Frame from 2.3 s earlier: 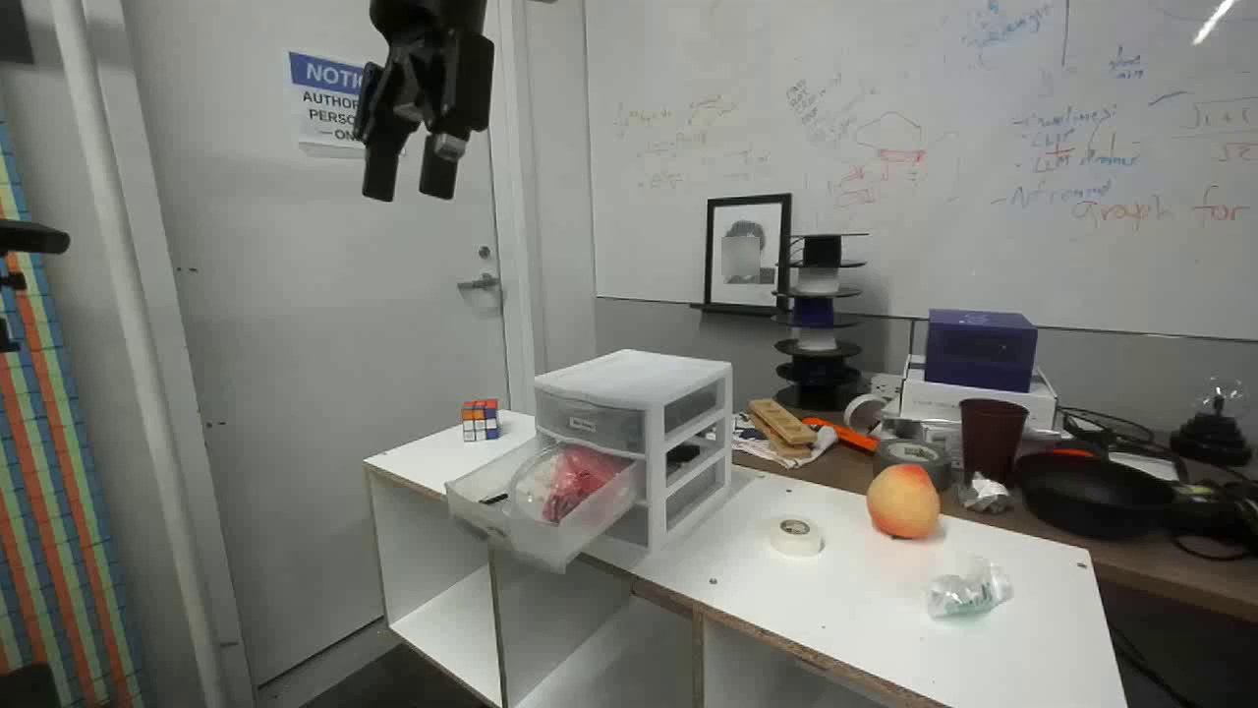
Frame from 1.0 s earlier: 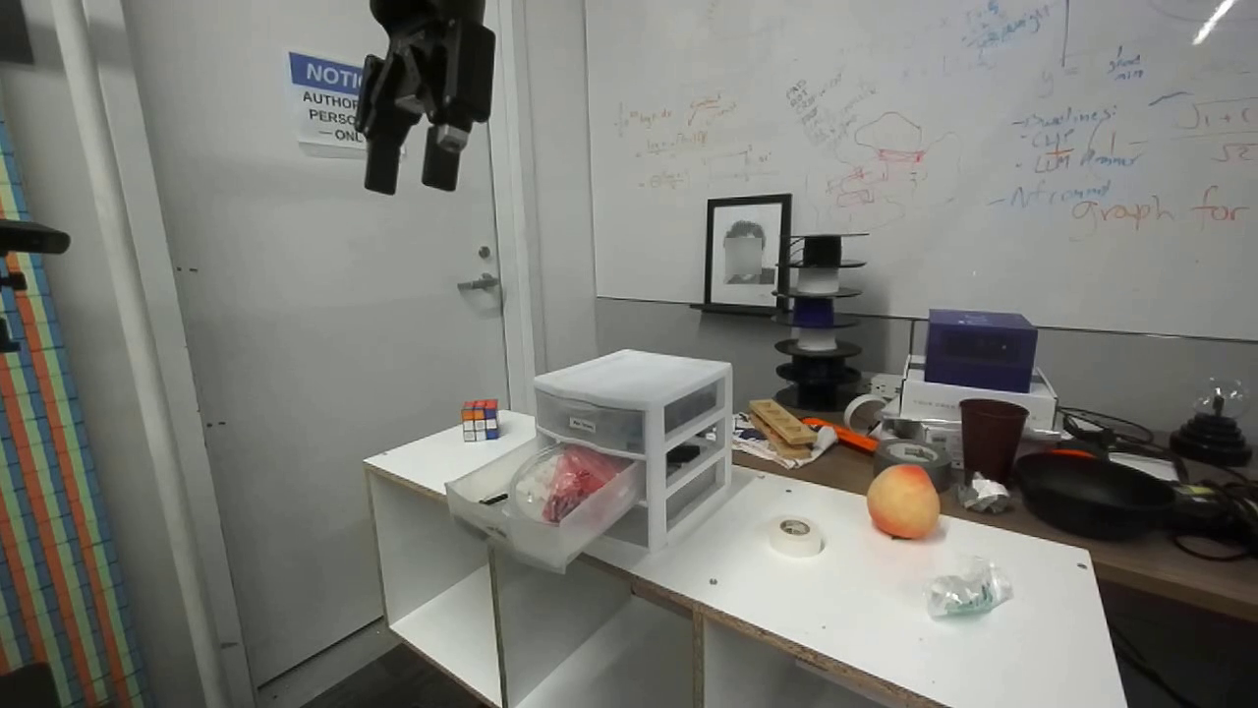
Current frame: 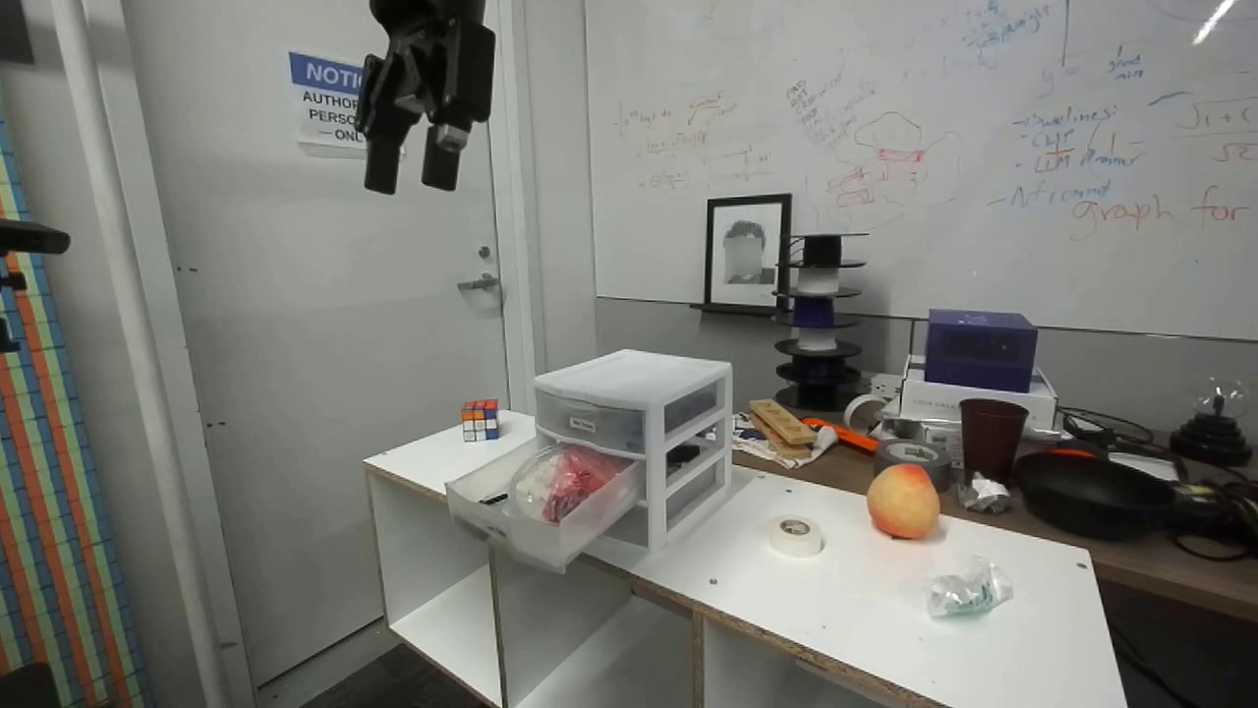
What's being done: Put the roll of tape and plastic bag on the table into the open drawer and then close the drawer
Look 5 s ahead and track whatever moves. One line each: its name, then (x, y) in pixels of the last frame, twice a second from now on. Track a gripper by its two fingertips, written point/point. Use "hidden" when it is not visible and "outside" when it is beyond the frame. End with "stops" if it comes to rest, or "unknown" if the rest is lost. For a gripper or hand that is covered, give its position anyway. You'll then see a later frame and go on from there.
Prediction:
white tape roll: (794, 535) (794, 535) (794, 535) (794, 535) (794, 535) (794, 535) (794, 535) (794, 535) (794, 534) (789, 529) (772, 502)
gripper: (439, 186)/(383, 193) (458, 200)/(402, 205) (589, 257)/(534, 255) (690, 345)/(641, 339) (778, 391)/(727, 380) (815, 436)/(774, 409) (828, 479)/(792, 444) (821, 509)/(789, 471) (806, 549)/(776, 508) (800, 555)/(778, 524) (800, 551)/(781, 527)

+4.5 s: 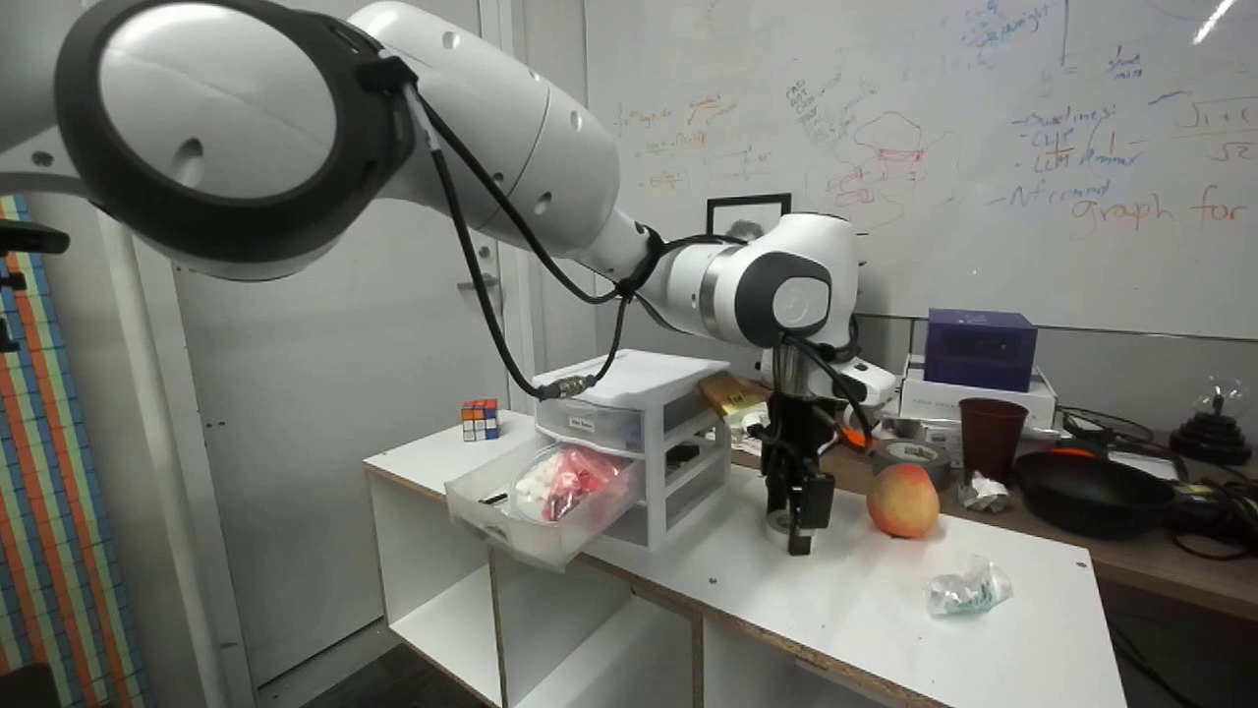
white tape roll: (790, 531) (773, 504) (754, 459) (705, 387) (640, 355) (592, 350) (556, 354) (512, 395) (502, 420) (510, 435) (518, 460)
gripper: (800, 556)/(777, 523) (801, 552)/(782, 529) (763, 480)/(747, 463) (727, 401)/(711, 391) (658, 361)/(633, 357) (606, 363)/(569, 361) (588, 364)/(546, 362) (526, 407)/(497, 399) (526, 417)/(499, 409) (525, 430)/(498, 421) (539, 480)/(511, 468)

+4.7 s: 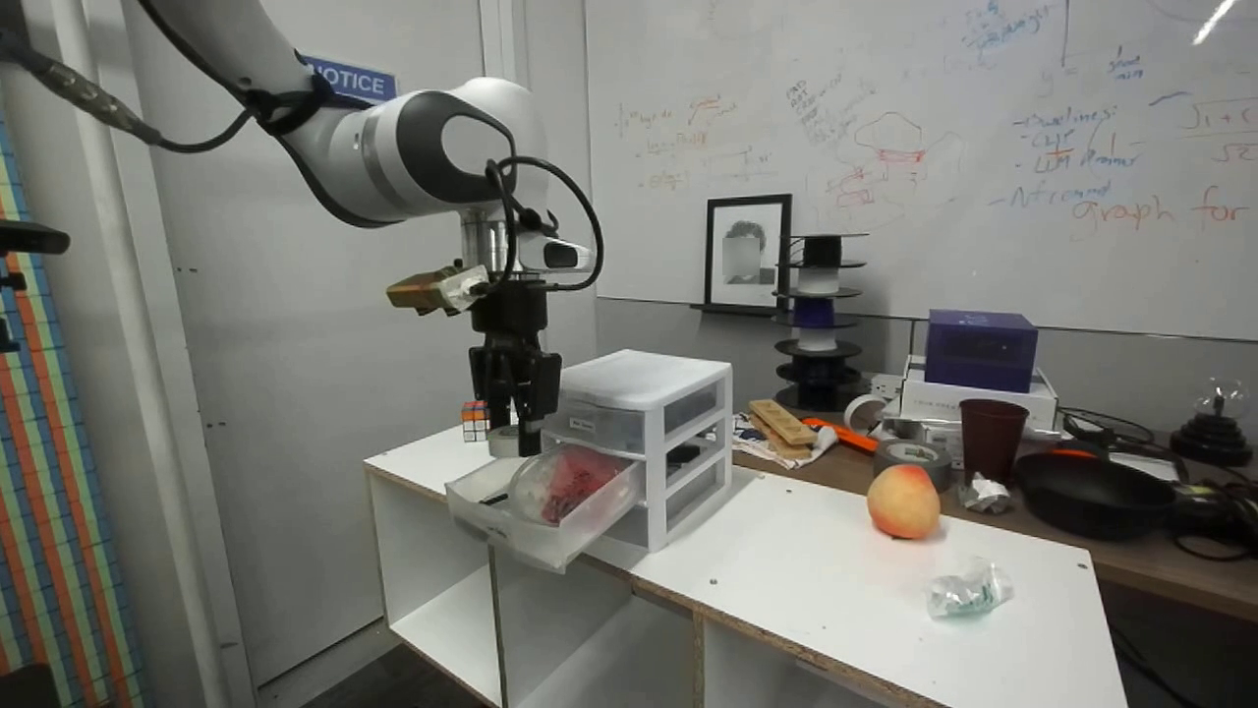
white tape roll: (513, 442) (522, 474) (531, 506) (535, 519) stops
gripper: (530, 453)/(503, 444) (540, 484)/(513, 471) (543, 483)/(510, 469) (558, 454)/(514, 437) (553, 465)/(507, 441) (627, 537)/(577, 474) (746, 502)/(690, 433) (886, 505)/(806, 439) (1014, 546)/(912, 473) (994, 531)/(906, 477) (992, 609)/(903, 553)

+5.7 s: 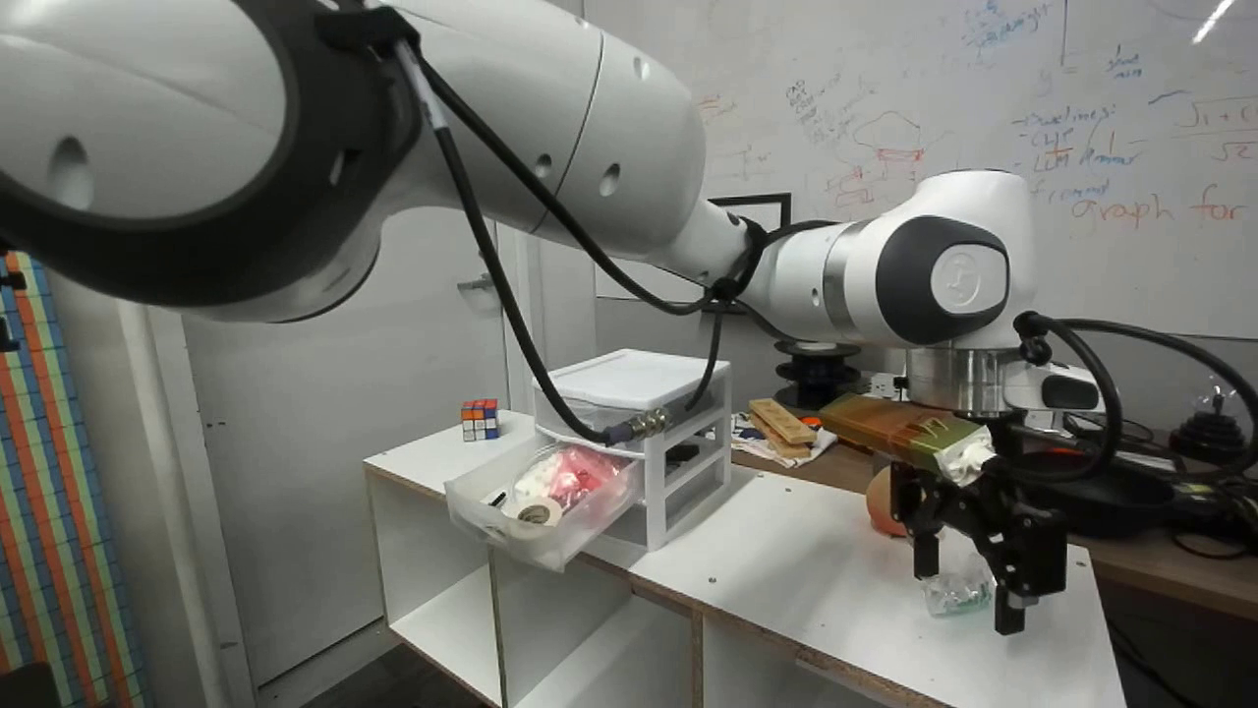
small clear plastic bag with green contents: (967, 588) (932, 553) (896, 517) (858, 481) (776, 439) (695, 407) (613, 387) (531, 398) (448, 470) (489, 473) (502, 464)
gripper: (1012, 635)/(930, 585) (964, 624)/(937, 608) (918, 603)/(913, 600) (840, 496)/(836, 494) (755, 449)/(750, 448) (708, 409)/(704, 410) (640, 376)/(636, 377) (484, 404)/(479, 404) (426, 488)/(421, 488) (477, 497)/(472, 497) (487, 488)/(482, 488)

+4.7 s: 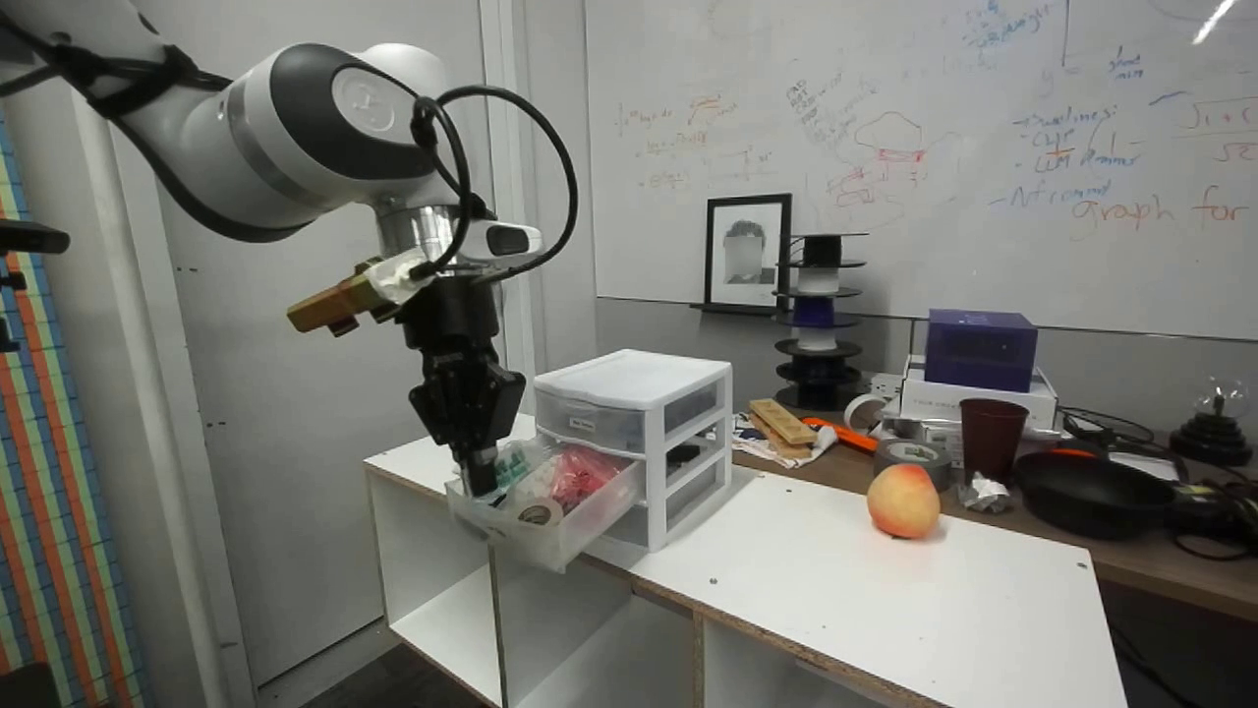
small clear plastic bag with green contents: (499, 468) (503, 463) (503, 460) (503, 458) (496, 461) (493, 462) (508, 459) (546, 442) (535, 464) (534, 478) (533, 480)
gripper: (485, 492)/(480, 492) (489, 486)/(484, 486) (486, 481)/(481, 480) (484, 480)/(481, 479) (477, 482)/(473, 480) (475, 482)/(471, 481) (482, 484)/(477, 482) (530, 465)/(526, 463) (521, 481)/(516, 480) (541, 480)/(506, 476) (529, 468)/(473, 464)

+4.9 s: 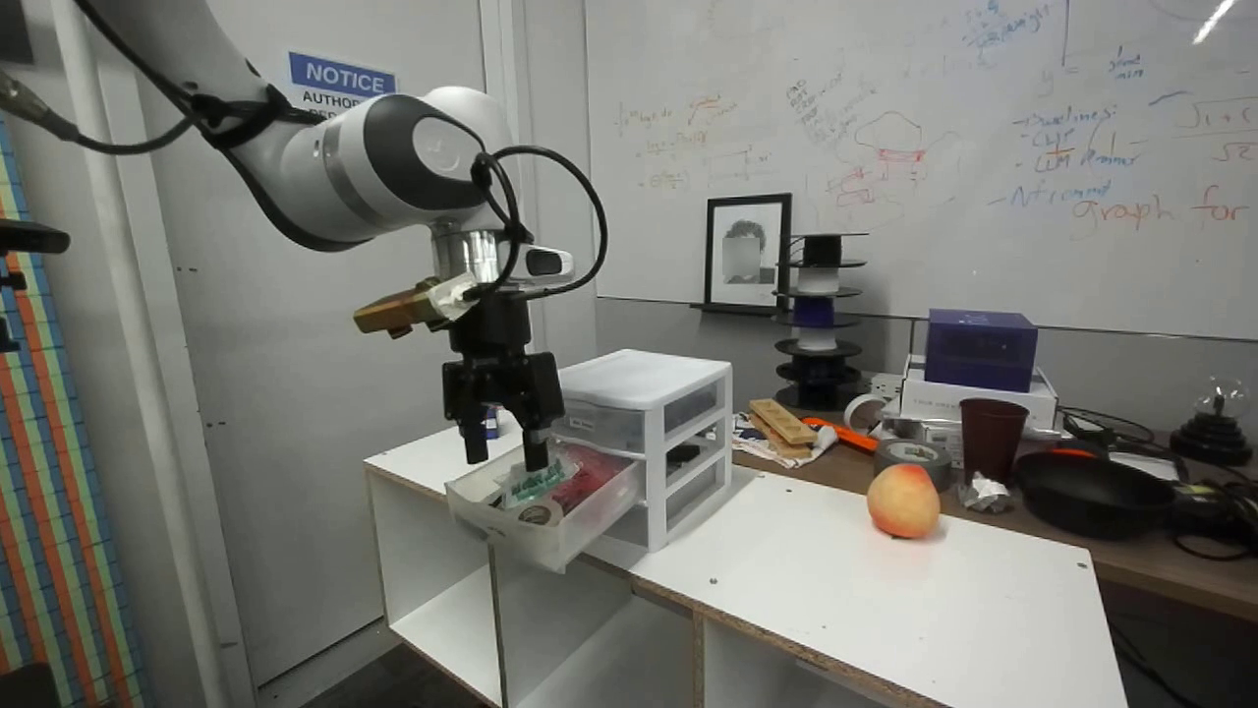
white tape roll: (535, 519) (535, 519) (535, 519) (535, 519) (535, 519) (535, 519) (535, 515) (536, 512) (550, 502) (582, 485) (582, 488)
small clear plastic bag with green contents: (533, 480) (533, 480) (533, 480) (533, 480) (533, 479) (533, 476) (537, 474) (541, 473) (549, 468) (560, 460) (560, 462)
translucent plastic drawer: (546, 500) (546, 500) (546, 500) (546, 500) (546, 500) (547, 499) (549, 497) (551, 495) (562, 487) (588, 473) (588, 474)
gripper: (538, 469)/(481, 464) (454, 480)/(396, 478) (451, 531)/(394, 526) (449, 574)/(426, 570) (479, 564)/(475, 564) (506, 552)/(502, 552) (503, 553)/(500, 552) (493, 549)/(491, 547) (503, 544)/(501, 542) (662, 455)/(658, 453) (653, 453)/(649, 451)

